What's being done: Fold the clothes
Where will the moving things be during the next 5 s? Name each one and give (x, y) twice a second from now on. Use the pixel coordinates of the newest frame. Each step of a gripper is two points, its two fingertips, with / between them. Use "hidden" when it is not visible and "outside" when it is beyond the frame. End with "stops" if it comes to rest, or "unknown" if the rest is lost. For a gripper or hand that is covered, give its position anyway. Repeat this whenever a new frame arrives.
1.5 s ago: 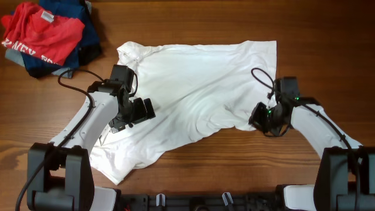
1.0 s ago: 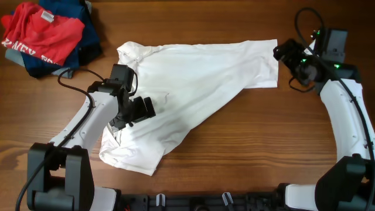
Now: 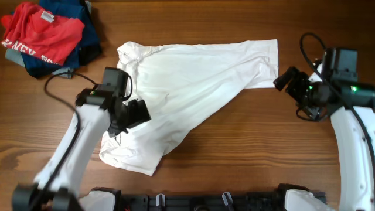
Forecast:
robot's left gripper: (123, 128)/(146, 118) (141, 165)/(165, 157) (146, 165)/(169, 159) (152, 159)/(168, 154) (151, 158)/(169, 153) stops
robot's right gripper: (276, 82)/(299, 102) (275, 86)/(298, 106) (276, 81)/(299, 99) (262, 60)/(282, 73) (255, 69)/(271, 83) (256, 69)/(271, 84) (252, 64)/(267, 79) (253, 64)/(268, 79) (257, 66)/(266, 75) (259, 51)/(259, 52) (249, 51)/(263, 64)

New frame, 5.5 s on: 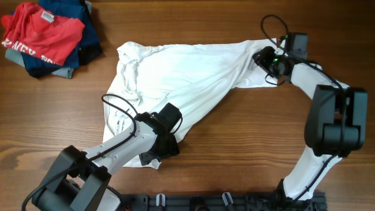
white t-shirt: (175, 91) (175, 91) (176, 90) (188, 90) (212, 109) (219, 93) (208, 45) (201, 48) (217, 110) (221, 101) (213, 60)
robot's left gripper: (151, 158)/(171, 151) (150, 158)/(171, 151) (157, 156)/(158, 156) (153, 151)/(153, 151) (143, 140)/(143, 140) (152, 50)/(152, 50) outside (126, 58)/(126, 58) (160, 114)/(161, 114) (153, 55)/(154, 55) outside
robot's right gripper: (254, 57)/(261, 63) (253, 59)/(257, 63) (266, 57)/(266, 57) (281, 58)/(281, 58) (311, 80)/(311, 80) (306, 23)/(306, 24) outside (305, 40)/(305, 40) (327, 77)/(328, 77) (319, 19)/(319, 20) outside

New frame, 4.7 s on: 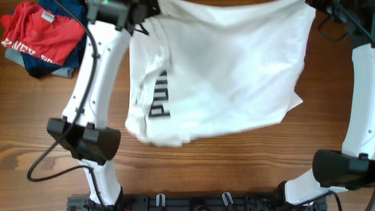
white t-shirt: (216, 70) (210, 52) (201, 60) (198, 63) (198, 63) (198, 64) (195, 69) (191, 77) (187, 86) (185, 91) (185, 91)
robot's left gripper: (140, 7)/(141, 7) (95, 17)/(101, 16) (128, 117)/(128, 117) (148, 111)/(175, 110) (157, 110)/(176, 107) (167, 108)/(167, 108) (143, 133)/(143, 133) (133, 140)/(133, 140) (127, 171)/(127, 171) (120, 166)/(149, 156) (129, 154)/(156, 143)
robot's right gripper: outside outside/(352, 0) (294, 85)/(294, 85) (280, 83)/(305, 98) (280, 83)/(305, 98) (280, 83)/(305, 98) (278, 81)/(303, 95) (276, 78)/(301, 92) (275, 74)/(300, 88) (281, 54)/(295, 62) (275, 53)/(275, 53)

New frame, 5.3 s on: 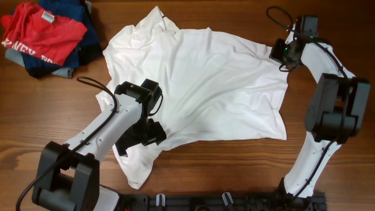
white t-shirt: (185, 91) (186, 91) (197, 90) (203, 89) (203, 89) (203, 89) (205, 91) (208, 93) stops
robot's left gripper: (128, 154)/(156, 144) (128, 155)/(156, 144) (140, 148)/(168, 141) (141, 137)/(170, 130) (140, 140)/(169, 133) (139, 142)/(168, 135) (139, 142)/(168, 135) (139, 142)/(168, 135) (139, 141)/(169, 134) (138, 143)/(167, 136) (138, 144)/(167, 137)
robot's right gripper: (274, 57)/(275, 57) (285, 54)/(285, 54) (318, 51)/(327, 57) (342, 30)/(349, 37) (295, 95)/(304, 101) (271, 123)/(279, 129) (275, 133)/(277, 136) (299, 146)/(300, 148) (319, 123)/(320, 124) (297, 95)/(297, 96) (302, 105)/(302, 105)

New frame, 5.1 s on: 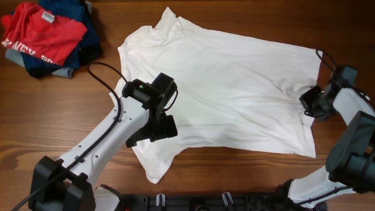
robot's left gripper: (138, 144)/(167, 137) (138, 143)/(167, 137) (129, 126)/(156, 114) (123, 149)/(149, 133) (131, 161)/(156, 146) (137, 162)/(162, 148) (136, 168)/(159, 152) (142, 163)/(158, 153) stops
robot's right gripper: (307, 109)/(307, 109) (329, 120)/(329, 120) (322, 92)/(329, 105) (295, 107)/(317, 132) (280, 129)/(301, 153) (277, 131)/(297, 155) (276, 128)/(294, 151) (278, 134)/(294, 160) (296, 136)/(307, 165) (301, 148)/(306, 174) (303, 147)/(305, 161)

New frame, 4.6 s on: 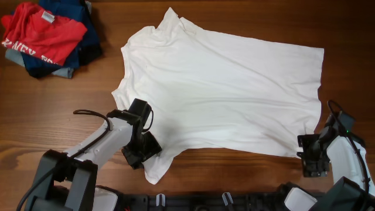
white t-shirt: (214, 95) (214, 97) (213, 100) (214, 97) (216, 88) (216, 83) (215, 81) (215, 81) (215, 81) (215, 82) (209, 89)
robot's left gripper: (143, 163)/(157, 154) (148, 161)/(154, 156) (144, 170)/(144, 170) (151, 146)/(151, 146) (151, 100)/(151, 100) (150, 87)/(150, 87) (141, 83)/(156, 74) (139, 92)/(151, 88) (141, 100)/(141, 100) (129, 100)/(130, 100) (117, 110)/(117, 110)
robot's right gripper: (302, 148)/(306, 172) (303, 148)/(305, 158) (298, 162)/(299, 162) (315, 151)/(315, 151) (312, 154)/(312, 154) (314, 132)/(314, 133) (302, 99)/(305, 120) (296, 104)/(303, 115) (282, 121)/(284, 124) (283, 126)/(284, 127) (293, 136)/(294, 136)

